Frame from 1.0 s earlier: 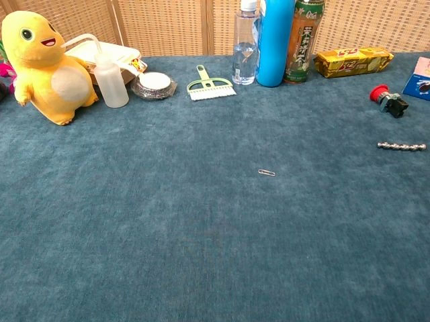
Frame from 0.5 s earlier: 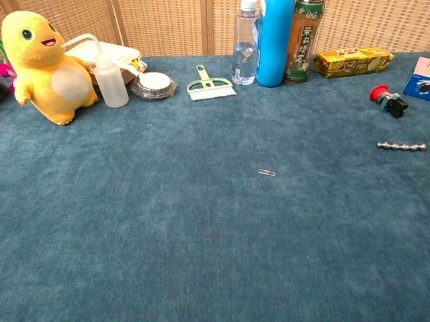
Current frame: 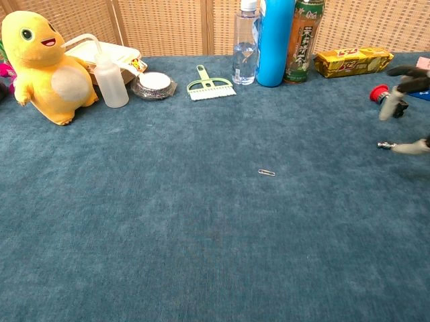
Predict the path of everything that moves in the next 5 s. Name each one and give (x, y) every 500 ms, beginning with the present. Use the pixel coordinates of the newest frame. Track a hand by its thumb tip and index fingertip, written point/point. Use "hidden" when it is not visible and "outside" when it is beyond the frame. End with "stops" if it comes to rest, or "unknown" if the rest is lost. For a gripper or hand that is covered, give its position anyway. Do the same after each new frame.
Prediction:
silver metal bead stick: (402, 146) (402, 146) (402, 146) (402, 146) (402, 146) (402, 147) (403, 148) (394, 141) (324, 135) (257, 124) (235, 111)
right robot hand: (392, 148)/(383, 119) (372, 141)/(365, 124) (382, 147)/(378, 134) (386, 151)/(382, 139) (388, 149)/(386, 141) (389, 151)/(387, 144) (389, 150)/(390, 144) (380, 144)/(380, 137) (312, 134)/(312, 127) (245, 116)/(248, 110) (225, 101)/(228, 95)

